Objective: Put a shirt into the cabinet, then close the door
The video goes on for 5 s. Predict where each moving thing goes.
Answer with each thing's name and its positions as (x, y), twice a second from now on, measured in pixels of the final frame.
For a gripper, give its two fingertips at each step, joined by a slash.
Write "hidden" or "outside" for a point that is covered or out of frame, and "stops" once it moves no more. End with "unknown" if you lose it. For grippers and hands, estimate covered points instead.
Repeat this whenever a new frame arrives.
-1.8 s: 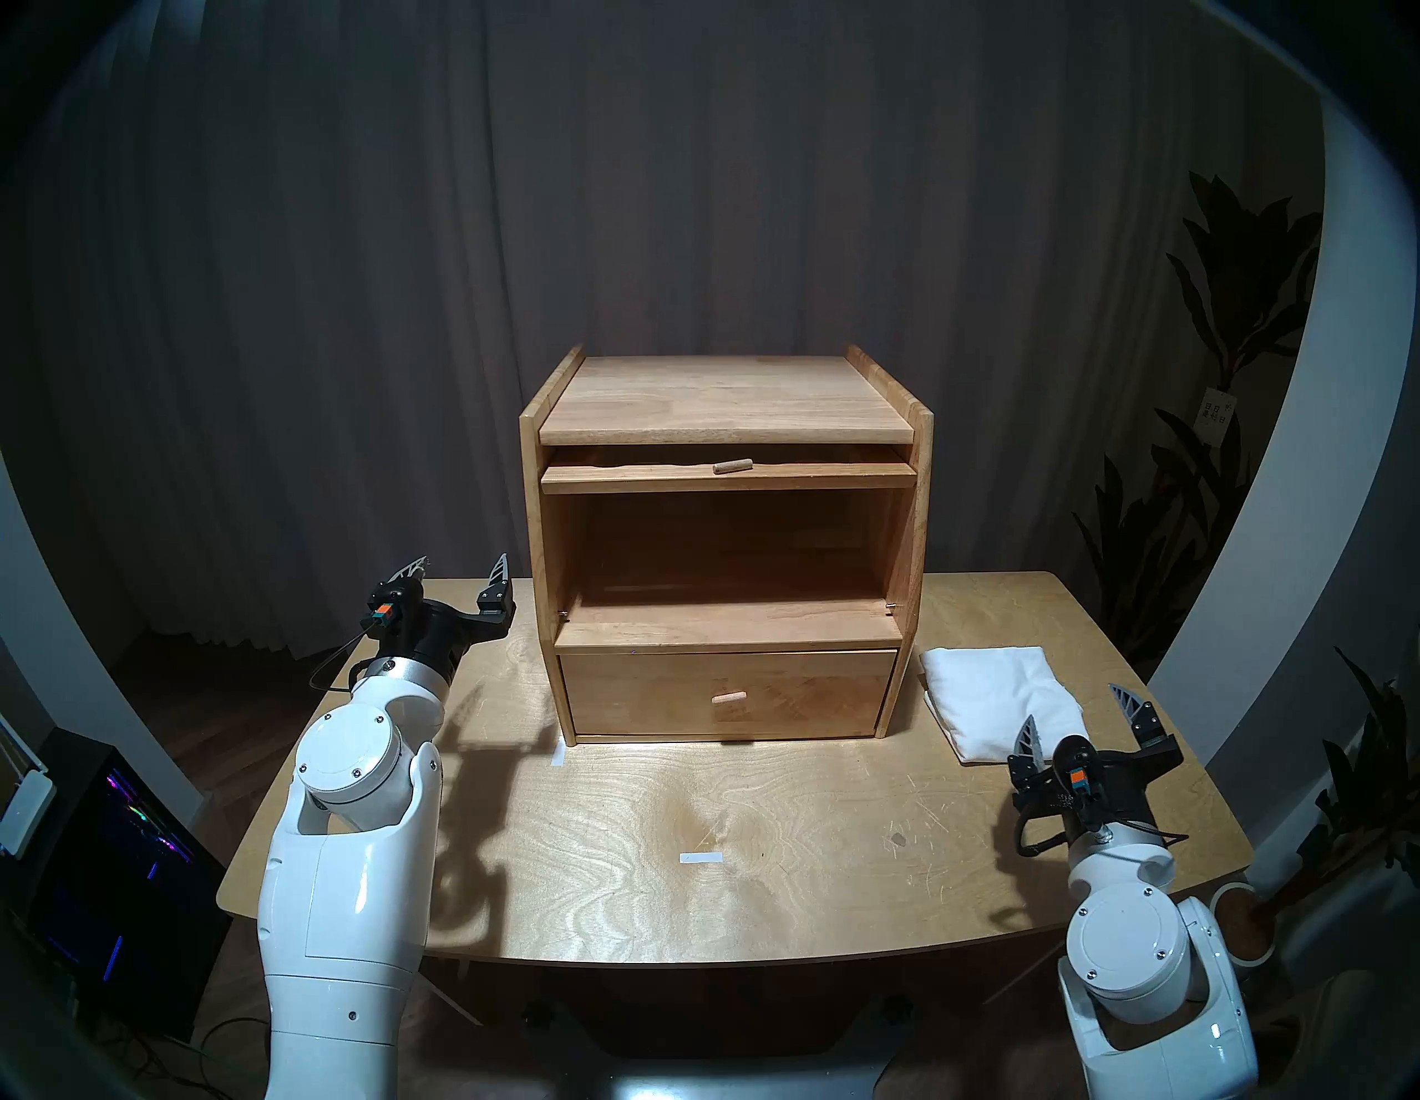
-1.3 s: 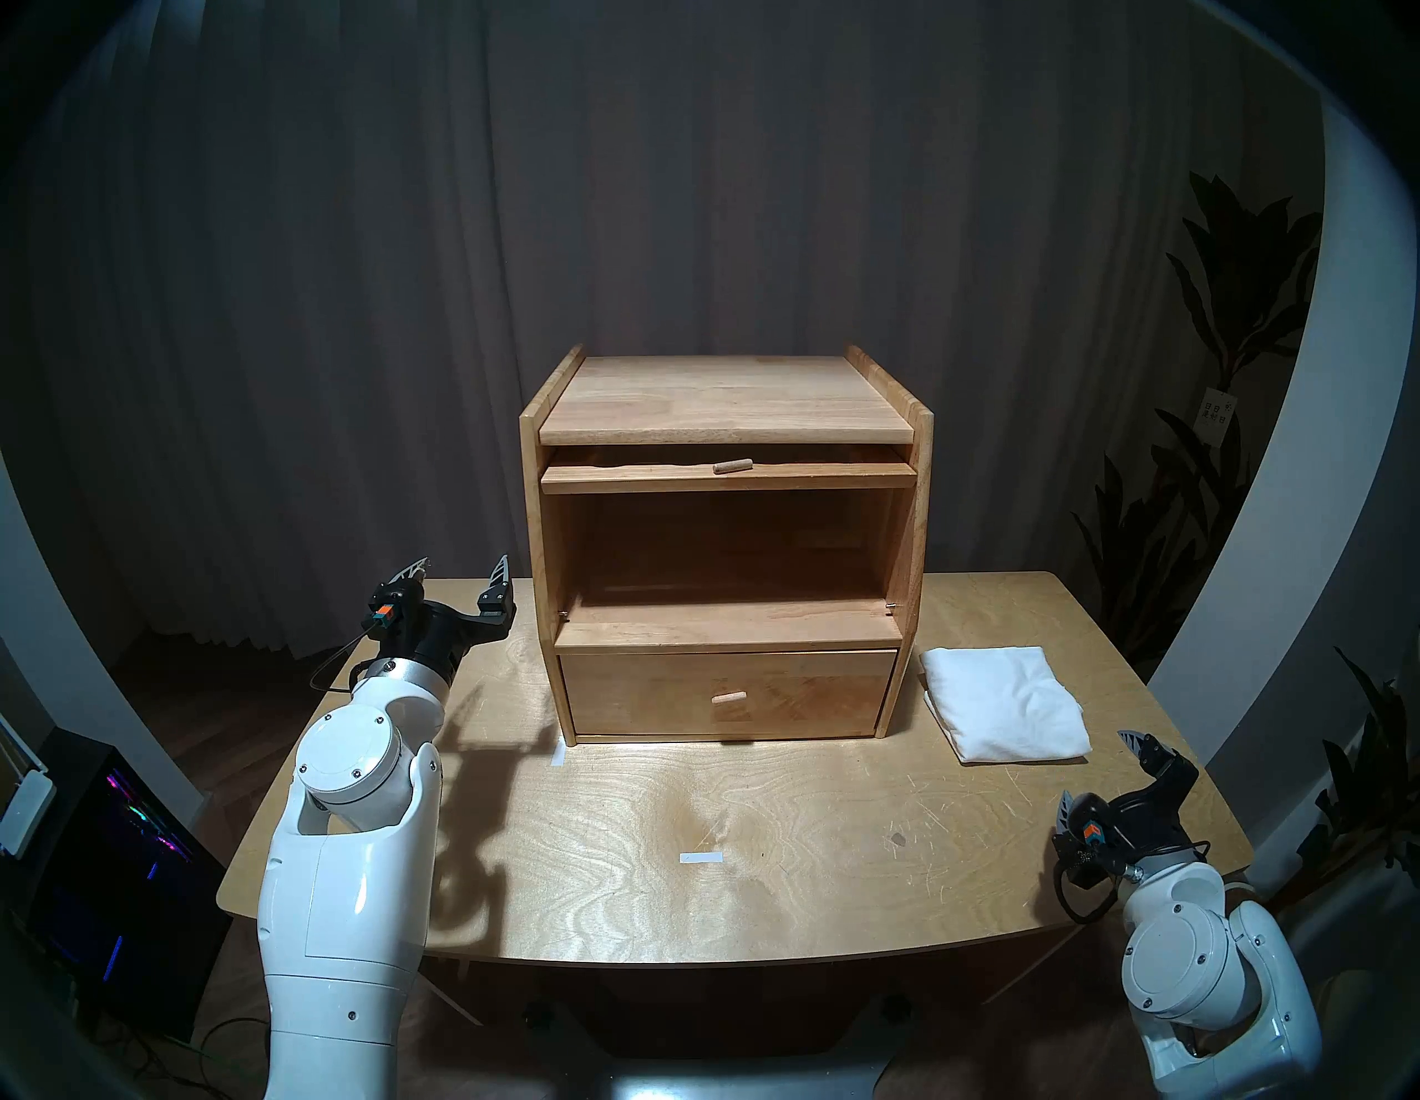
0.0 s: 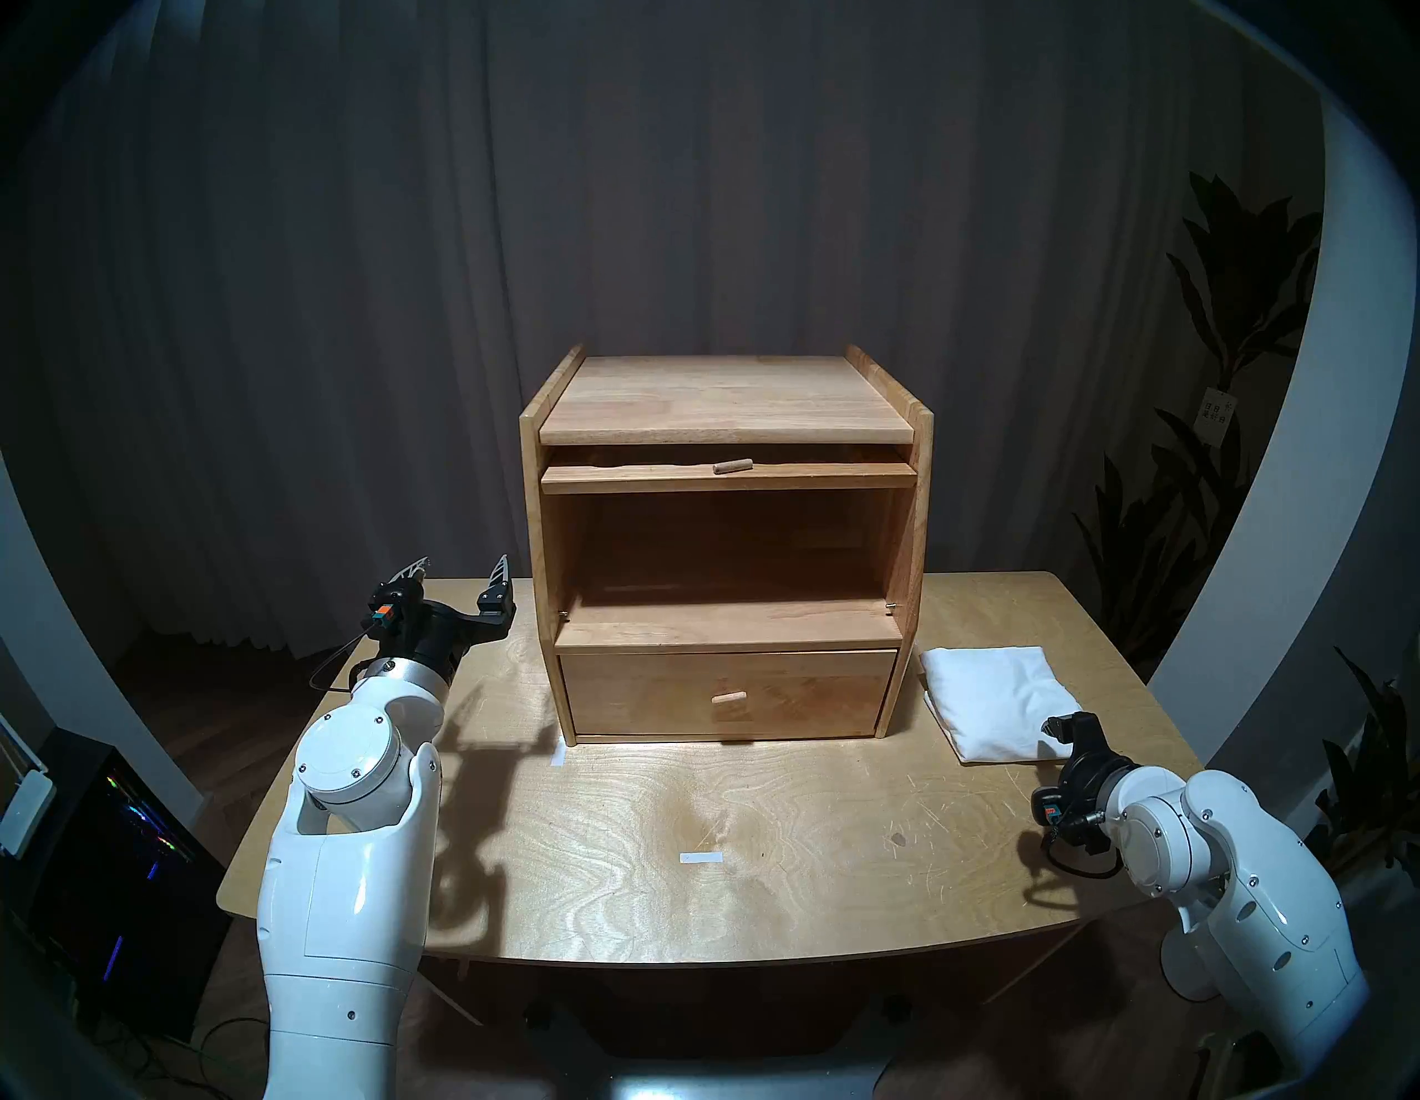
white folded shirt: (1003, 703) (1001, 701) (985, 690) (962, 645) (966, 569) (945, 559) (901, 605) (856, 643) (833, 640) (885, 588) (836, 564)
robot's right gripper: (1043, 731)/(1050, 794) (1048, 703)/(1059, 759) (1024, 681)/(1031, 734) (988, 659)/(987, 662) (1016, 541)/(1014, 544) (989, 535)/(986, 538) (969, 561)/(966, 563) (867, 633)/(864, 635) (893, 627)/(890, 628) (951, 567)/(949, 567) (874, 550)/(871, 550)

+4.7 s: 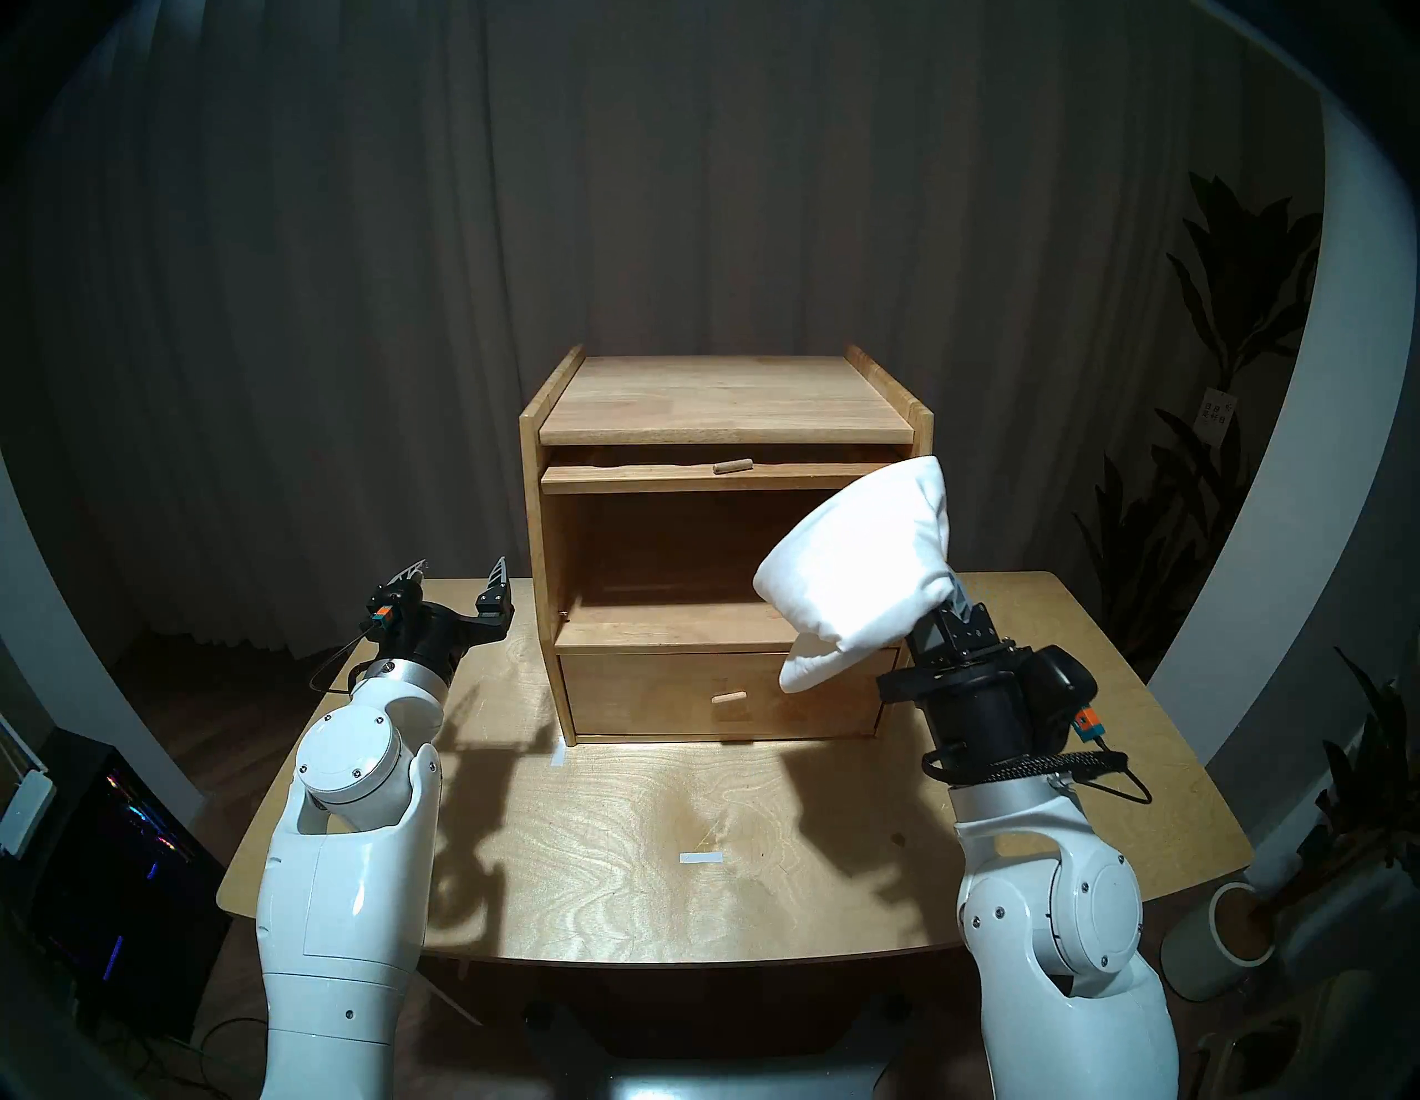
white folded shirt: (856, 568) (823, 561) (812, 563) (795, 558) (778, 553) (761, 548) (736, 537) (707, 527) (693, 528) (704, 538) (720, 544)
robot's right gripper: (913, 549)/(911, 549) (867, 543)/(864, 543) (850, 535)/(847, 535) (819, 526)/(816, 526) (823, 515)/(820, 515) (788, 504)/(786, 505) (750, 496)/(747, 497) (759, 484)/(757, 484) (775, 458)/(709, 461) (774, 473)/(703, 472) (819, 523)/(771, 518)

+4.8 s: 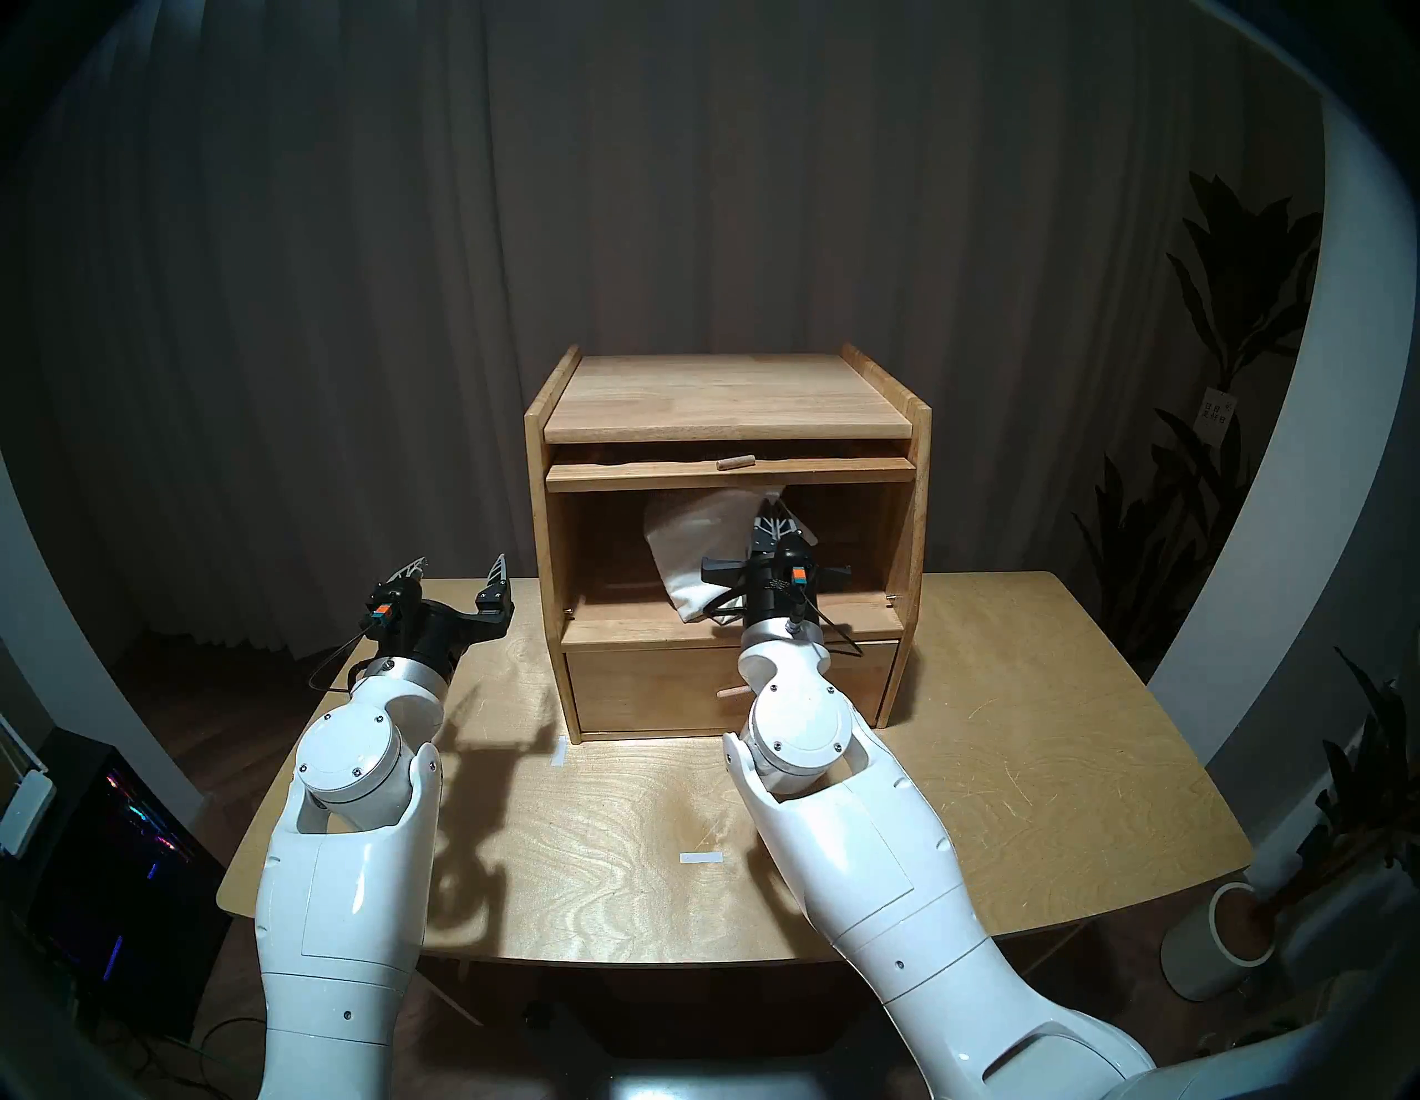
robot's right gripper: (807, 505)/(738, 498) (808, 526)/(806, 526) (777, 480)/(774, 480) (747, 458)/(745, 458) (788, 477)/(724, 483) (767, 486)/(698, 493) (781, 575)/(711, 581) (776, 628)/(774, 628) (836, 599)/(833, 600) (821, 596)/(818, 597) (798, 593)/(796, 593)

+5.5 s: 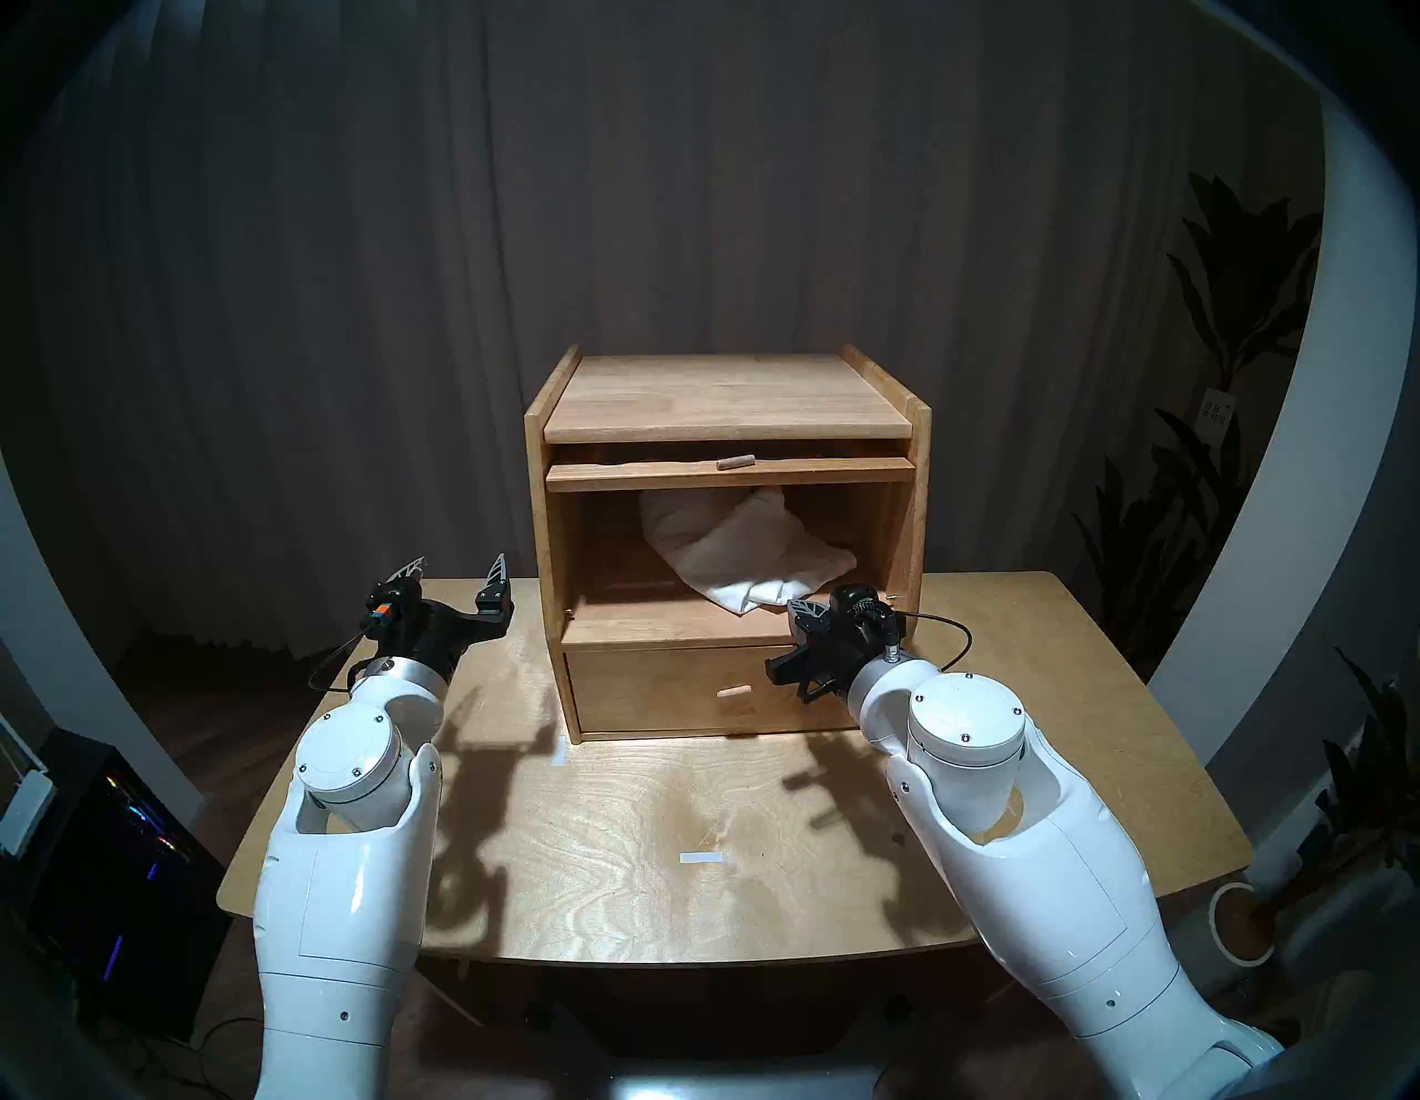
robot's right gripper: (789, 602)/(787, 603) (768, 592)/(766, 593) (769, 581)/(767, 582) (774, 562)/(729, 579) (753, 600)/(693, 634) (784, 526)/(714, 570) (885, 407)/(795, 456) (1068, 337)/(960, 377) (1203, 493)/(1115, 510) (1172, 505)/(1093, 521) (1135, 519)/(1068, 533)

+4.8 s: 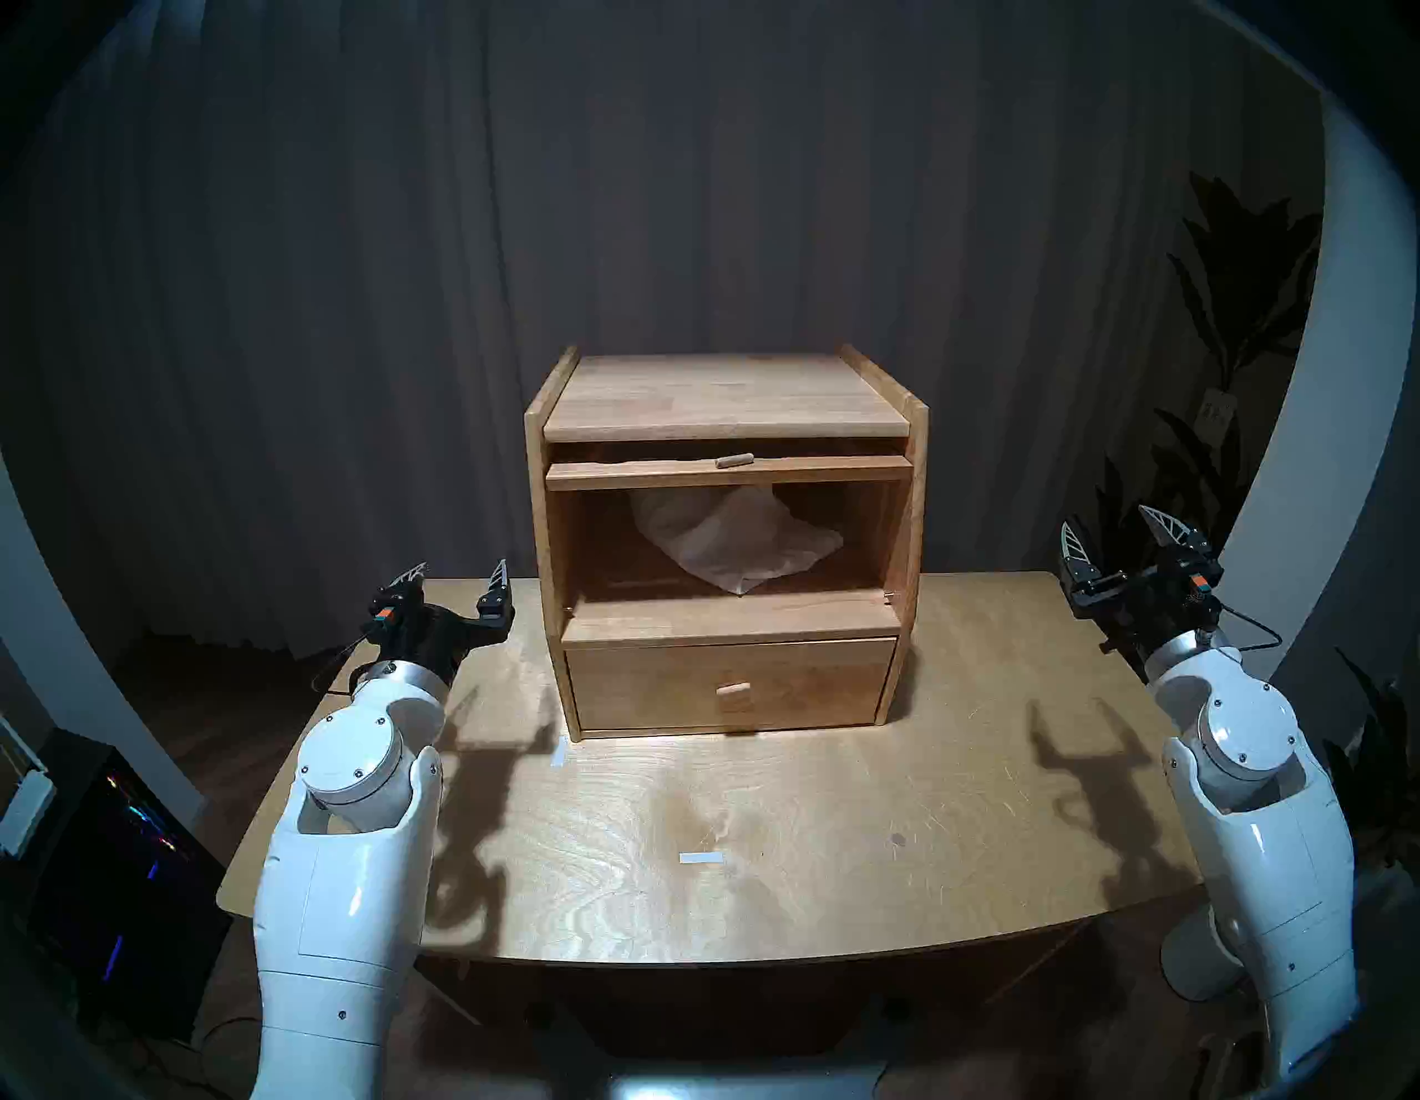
robot's left gripper: (431, 565)/(498, 565) (431, 563)/(497, 562) (393, 550)/(459, 544) (374, 439)/(434, 429) (437, 363)/(509, 399) (531, 448)/(579, 533) (517, 422)/(563, 504) (517, 404)/(552, 484) (558, 416)/(583, 497) (560, 414)/(587, 492) (561, 430)/(584, 506)
robot's right gripper: (1139, 509)/(1067, 524) (1099, 528)/(1038, 546) (1070, 523)/(1016, 547) (1072, 508)/(1018, 533) (1072, 505)/(1018, 530) stops

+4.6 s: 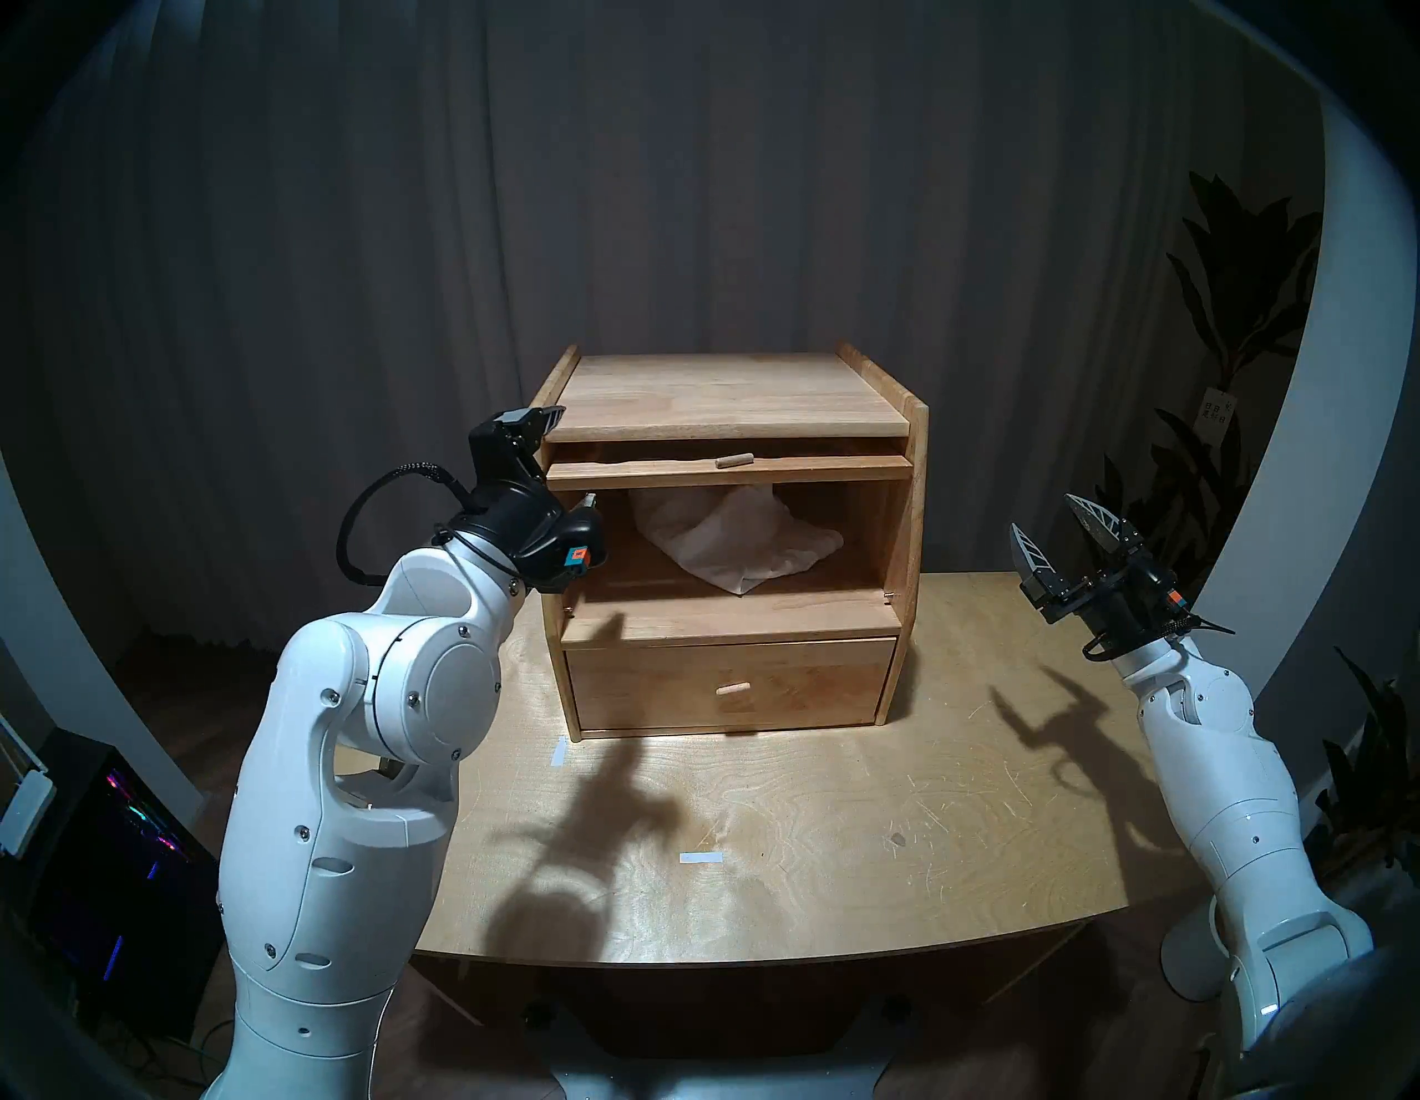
wooden cabinet door with ribbed glass: (725, 439) (725, 439) (725, 439) (725, 439) (725, 440) (725, 441) (727, 445) (729, 456) (731, 472) (732, 484) (738, 498)
robot's left gripper: (561, 413)/(587, 491) (565, 439)/(587, 513) (604, 454)/(619, 524) (609, 452)/(621, 521) (614, 452)/(623, 517) (630, 451)/(632, 464) (626, 471)/(627, 477) (622, 489)/(623, 494) (613, 511)/(613, 515) (604, 522)/(606, 525) (619, 551)/(620, 555)

